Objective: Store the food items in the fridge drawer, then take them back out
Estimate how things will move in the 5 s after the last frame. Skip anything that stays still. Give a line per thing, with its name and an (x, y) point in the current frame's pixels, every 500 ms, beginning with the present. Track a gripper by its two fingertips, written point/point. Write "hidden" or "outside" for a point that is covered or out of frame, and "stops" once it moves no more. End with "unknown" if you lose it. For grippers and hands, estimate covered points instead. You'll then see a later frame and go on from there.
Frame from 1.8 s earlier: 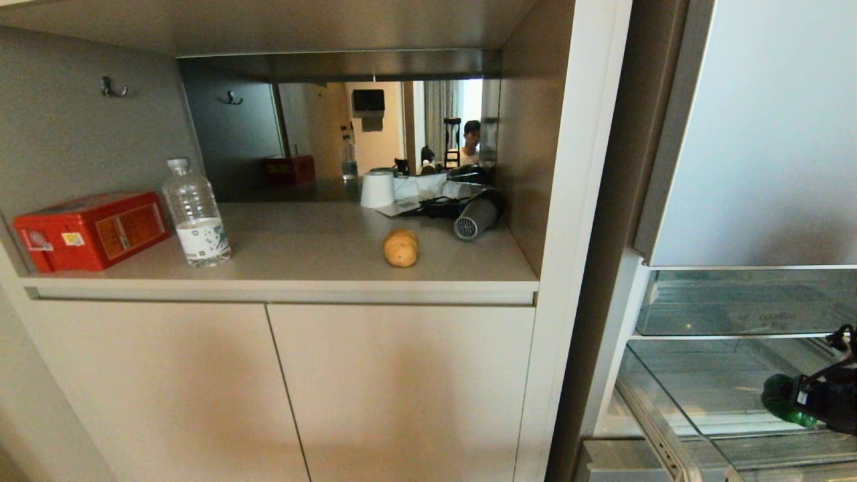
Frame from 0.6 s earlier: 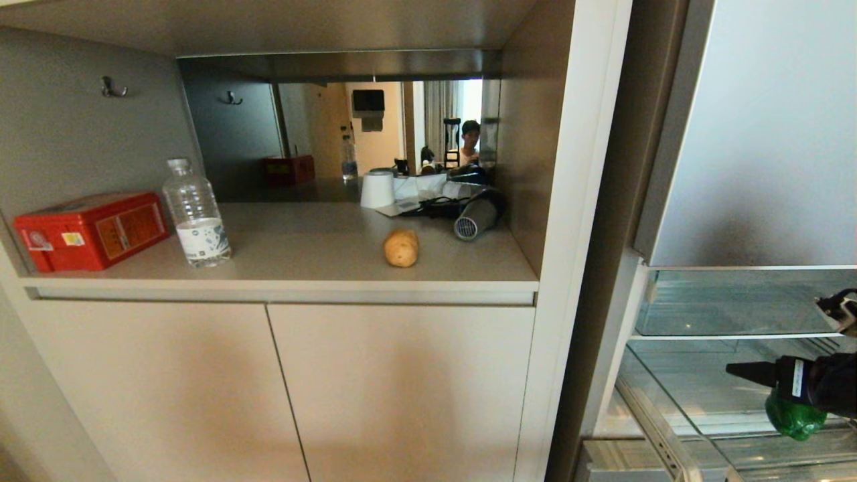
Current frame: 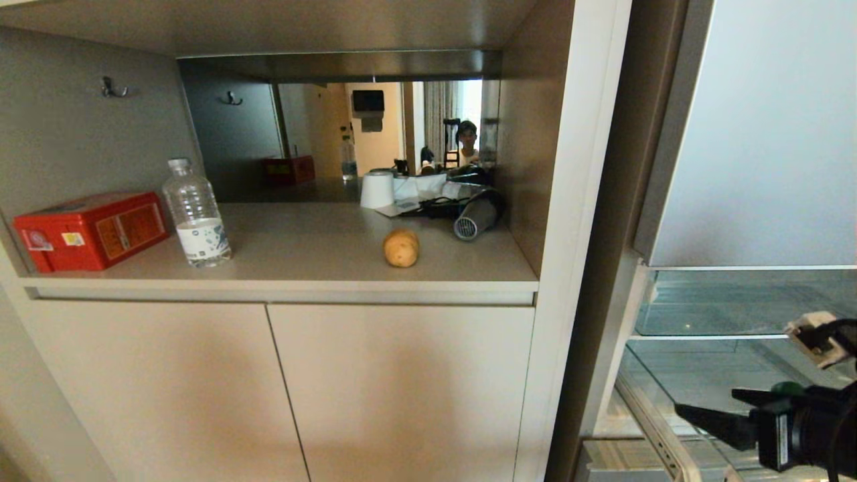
robot's right gripper: (685, 407)/(747, 396) (577, 401)/(627, 349) (458, 259)/(525, 238) (406, 223)/(471, 211) (392, 196)/(453, 191) (392, 229)/(448, 219) (395, 238)/(449, 227) (399, 241)/(453, 229) (402, 245)/(455, 233) (411, 243)/(446, 235) (429, 239)/(430, 238)

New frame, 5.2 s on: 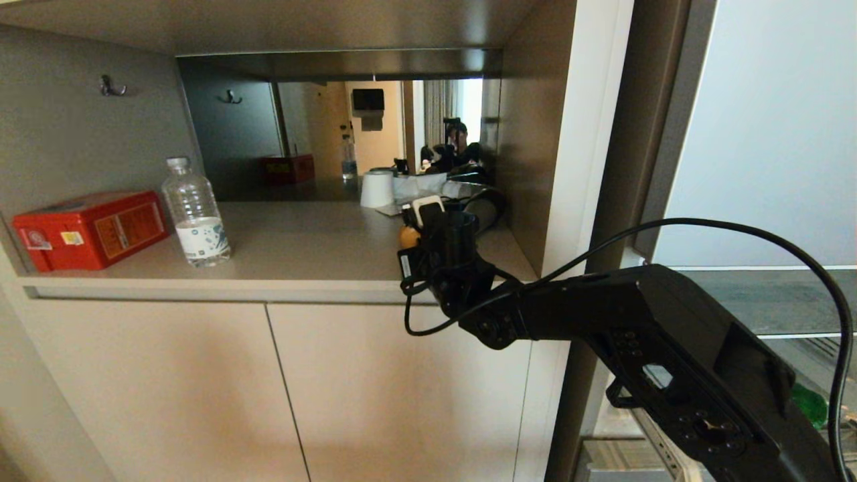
yellow-brown potato: (415, 238) (415, 238) (415, 238) (422, 238) (442, 238) (455, 242) (457, 250) hidden hidden hidden hidden
green bell pepper: (795, 411) hidden (795, 411) (802, 411) (824, 410) (843, 418) (856, 438) hidden hidden hidden hidden
clear plastic fridge drawer: (797, 436) (797, 436) (797, 436) (802, 437) (819, 438) (836, 446) (850, 466) stops
robot's right gripper: (429, 237)/(431, 236) (444, 218)/(446, 218) (475, 223)/(476, 223) (490, 226)/(492, 225) (488, 227)/(490, 227) (491, 227)/(492, 226) (485, 225)/(507, 219) (448, 215)/(499, 209) (432, 223)/(488, 220) (439, 232)/(495, 229) (437, 242)/(493, 238)

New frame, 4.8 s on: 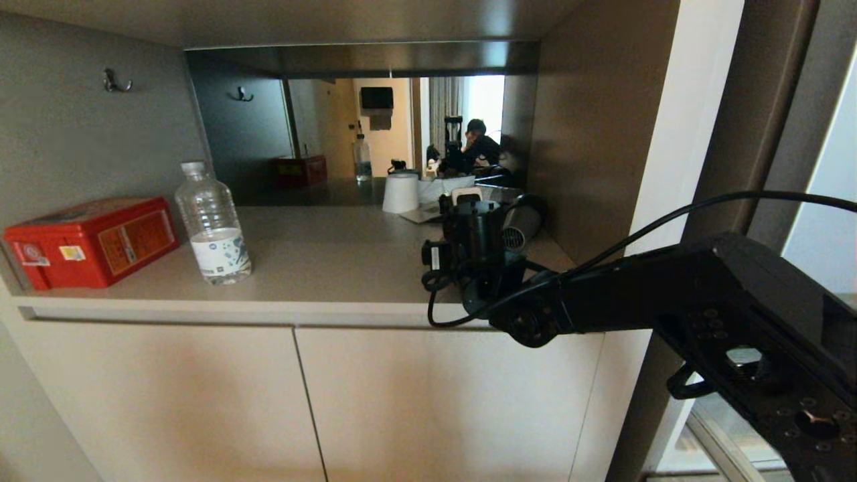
yellow-brown potato: hidden hidden hidden hidden hidden (509, 268) (635, 354) (747, 385) (799, 392) (816, 407) (818, 411)
robot's right gripper: (438, 238)/(494, 234) (437, 246)/(492, 242) (439, 249)/(492, 245) (452, 248)/(483, 246) (458, 232)/(492, 229) (490, 271)/(531, 263) (623, 379)/(674, 370) (732, 391)/(792, 393) (786, 397)/(847, 407) (804, 413)/outside (804, 416)/outside

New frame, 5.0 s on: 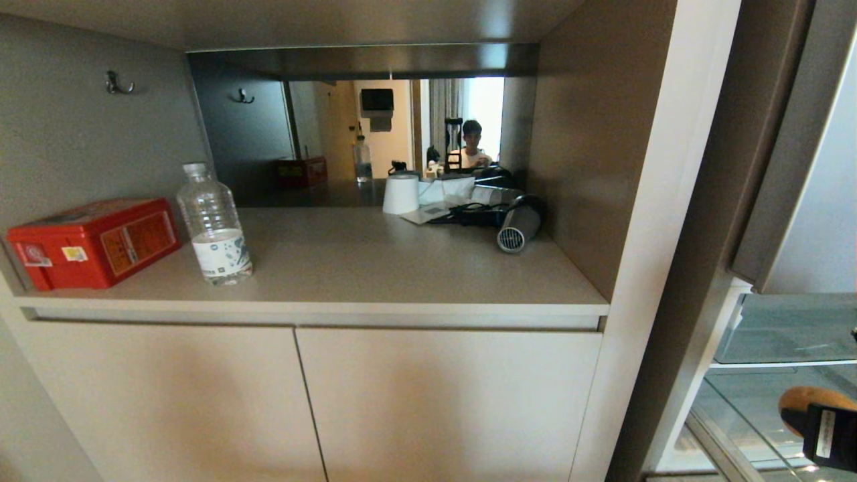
yellow-brown potato: (818, 411) (822, 408) (807, 390) (744, 349) (683, 328) (641, 332) (617, 337) (601, 335) (585, 334) (576, 339) (573, 346)
green bell pepper: hidden (712, 375) (626, 351) (586, 340) (584, 339) (584, 339) hidden hidden hidden (584, 339) (584, 339)
clear plastic fridge drawer: (850, 466) (742, 428) (625, 389) (588, 376) stops
robot's right gripper: (804, 416)/outside (810, 415)/outside (796, 401)/(853, 408) (730, 350)/(782, 352) (672, 332)/(715, 333) (630, 339)/(666, 342) (608, 337)/(640, 340) (584, 334)/(614, 336) (574, 332)/(602, 333) (574, 342)/(601, 336) (568, 353)/(594, 346)

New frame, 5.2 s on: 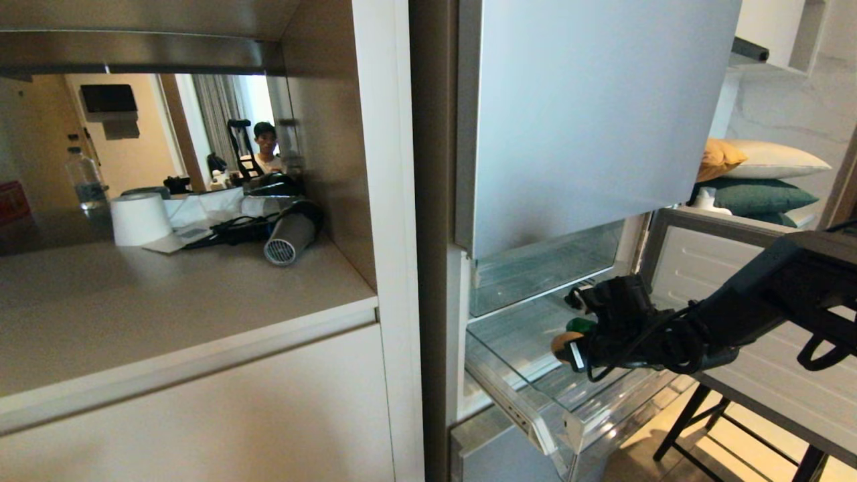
yellow-brown potato: (572, 347) (572, 352) (591, 390) (593, 394) (593, 394) (593, 394) (593, 394) (593, 394) (576, 382) (557, 368) (539, 355)
green bell pepper: (584, 339) (584, 339) (584, 339) (584, 339) (584, 339) (584, 339) (584, 339) (584, 339) (571, 331) (554, 320) (538, 310)
clear plastic fridge drawer: (585, 375) (585, 375) (585, 375) (585, 375) (585, 375) (585, 375) (585, 375) (585, 375) (571, 365) (558, 353) (546, 341)
robot's right gripper: (567, 353)/(593, 346) (562, 355)/(592, 347) (556, 355)/(597, 345) (564, 333)/(612, 323) (608, 346)/(656, 339) (703, 418)/(705, 418) (687, 416)/(688, 417) (670, 405)/(672, 406) (646, 380)/(647, 380) (616, 350)/(617, 350) (592, 330)/(593, 331)

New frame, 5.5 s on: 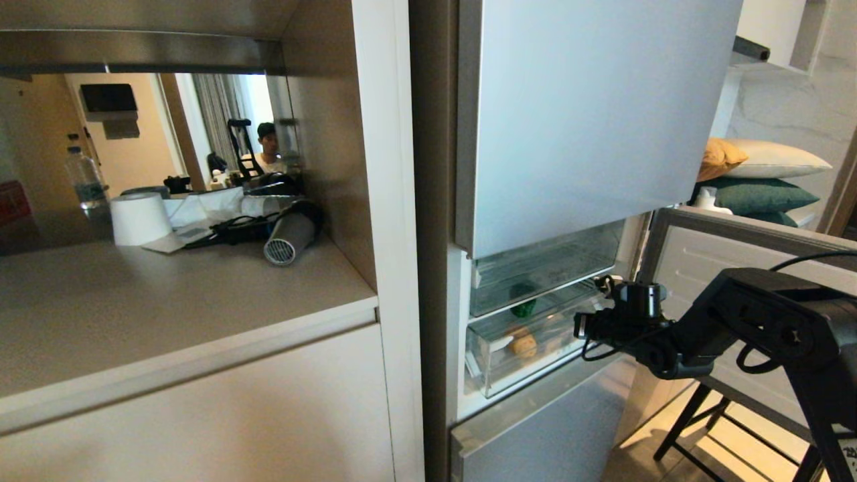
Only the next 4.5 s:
yellow-brown potato: (522, 343) (522, 343) (522, 343) (522, 343) (522, 343) (522, 343) (520, 339) (517, 334) (518, 325) (518, 310)
green bell pepper: (522, 300) (522, 300) (522, 300) (522, 300) (522, 300) (522, 300) (520, 298) (517, 294) (518, 286) (519, 272)
clear plastic fridge drawer: (534, 331) (534, 331) (534, 331) (534, 331) (534, 331) (534, 331) (533, 327) (531, 322) (531, 314) (534, 298)
robot's right gripper: (583, 318)/(584, 318) (593, 327)/(594, 327) (652, 355)/(653, 355) (758, 443)/(759, 443) outside (749, 450)/outside outside stops

